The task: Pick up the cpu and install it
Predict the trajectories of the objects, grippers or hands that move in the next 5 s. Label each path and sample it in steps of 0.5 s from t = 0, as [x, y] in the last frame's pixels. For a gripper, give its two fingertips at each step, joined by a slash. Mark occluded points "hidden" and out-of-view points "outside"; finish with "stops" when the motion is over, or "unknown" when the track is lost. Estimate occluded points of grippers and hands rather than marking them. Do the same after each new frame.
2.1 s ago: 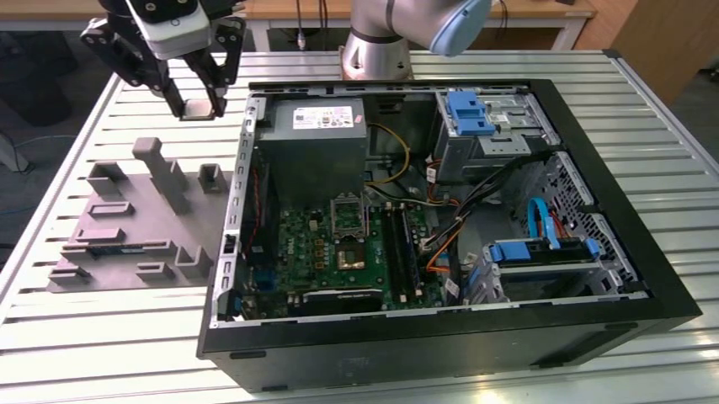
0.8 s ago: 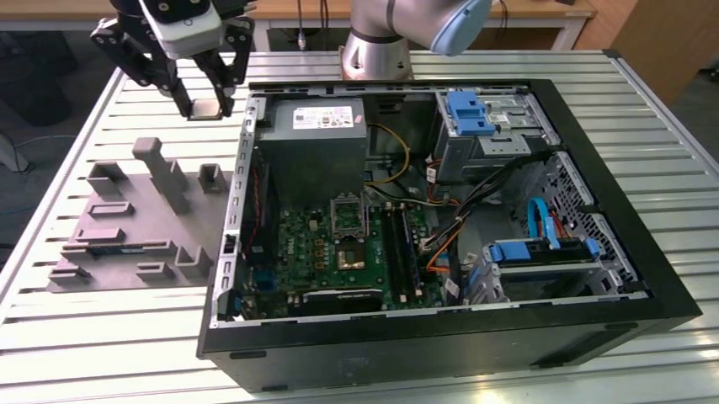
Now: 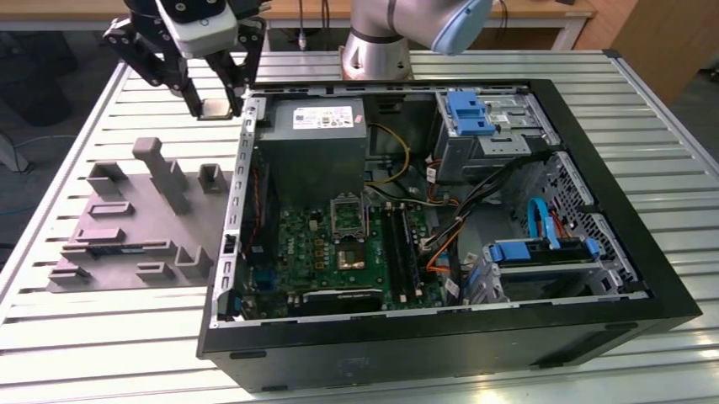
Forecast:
silver square CPU: [215, 109] [219, 109] [221, 109] [224, 109] [227, 109] [228, 109] [232, 109] [241, 110] [250, 111] [260, 112] [267, 112]
gripper: [238, 114]/[203, 115] [241, 114]/[206, 115] [243, 114]/[208, 115] [245, 114]/[211, 115] [249, 113]/[214, 115] [250, 113]/[215, 115] [250, 115]/[215, 116] [251, 118]/[216, 119] [264, 118]/[229, 119] [280, 117]/[245, 118] [290, 117]/[255, 118]

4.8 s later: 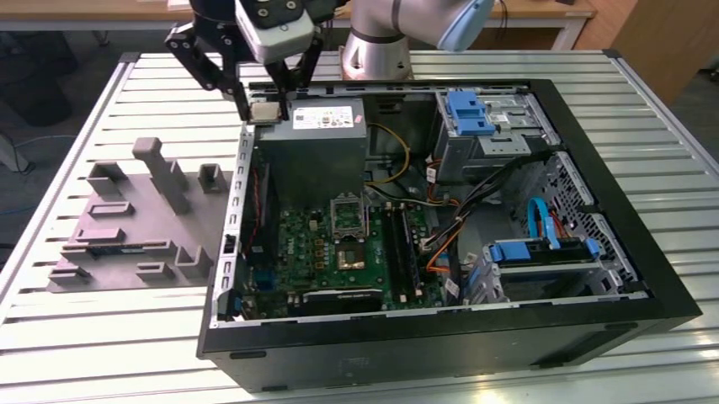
silver square CPU: [265, 112] [269, 112] [272, 112] [276, 112] [280, 112] [284, 114] [289, 116] [293, 117] [305, 118] [317, 118] [327, 118]
gripper: [287, 117]/[252, 118] [294, 117]/[259, 118] [299, 117]/[264, 118] [300, 117]/[265, 118] [300, 117]/[265, 118] [300, 117]/[265, 118] [300, 121]/[265, 122] [311, 123]/[276, 124] [326, 122]/[291, 123] [340, 122]/[305, 123] [348, 122]/[313, 123]

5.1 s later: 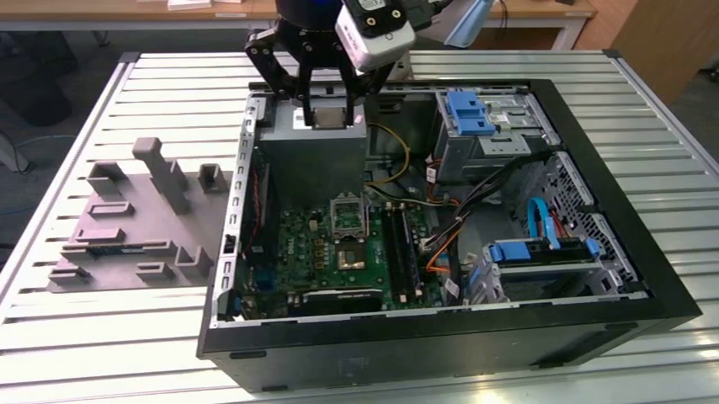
silver square CPU: [329, 118] [330, 118] [330, 118] [332, 124] [333, 131] [334, 137] [335, 144] [336, 151] [336, 156] [336, 161] [336, 167]
gripper: [348, 122]/[313, 123] [349, 122]/[314, 123] [349, 122]/[314, 123] [349, 125]/[315, 126] [350, 135]/[316, 136] [353, 142]/[319, 144] [355, 149]/[321, 150] [355, 155]/[322, 156] [355, 160]/[322, 162] [355, 166]/[323, 167] [355, 171]/[323, 172]

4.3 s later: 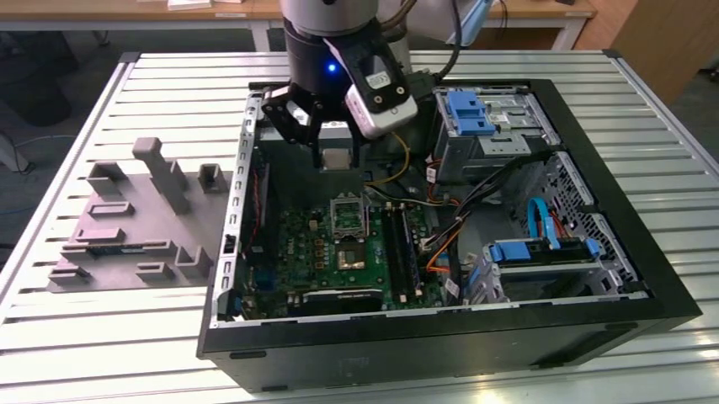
silver square CPU: [336, 159] [336, 165] [337, 170] [337, 175] [337, 177] [337, 180] [337, 185] [339, 193] [341, 197] stops
gripper: [355, 164]/[323, 165] [355, 169]/[323, 170] [355, 174]/[324, 175] [355, 179]/[324, 180] [355, 181]/[324, 182] [355, 182]/[324, 183] [355, 190]/[325, 191] [357, 197]/[326, 199] [359, 201]/[329, 203] stops

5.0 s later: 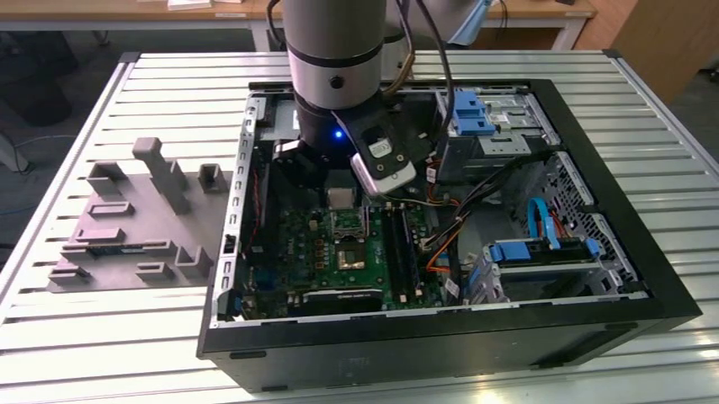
silver square CPU: [342, 199] [342, 202] [342, 205] [342, 208] [342, 209] [342, 209] [342, 210] [342, 213] stops
gripper: [359, 203]/[329, 204] [359, 205]/[329, 207] [359, 210]/[329, 212] [359, 213]/[330, 214] [359, 213]/[330, 214] [359, 213]/[330, 214] [359, 215]/[330, 217] stops

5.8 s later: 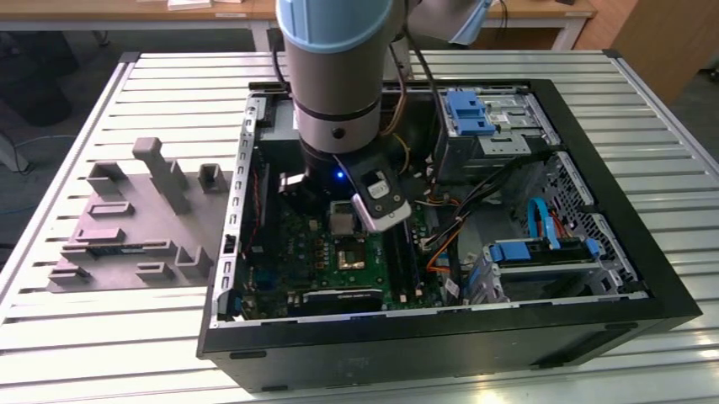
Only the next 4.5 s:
silver square CPU: [343, 224] [345, 229] [346, 233] [347, 237] [347, 240] [348, 244] [348, 246] stops
gripper: [359, 227]/[331, 229] [360, 233]/[332, 234] [364, 236]/[336, 238] [365, 243]/[338, 244] [365, 248]/[338, 249] [365, 249]/[338, 251] stops

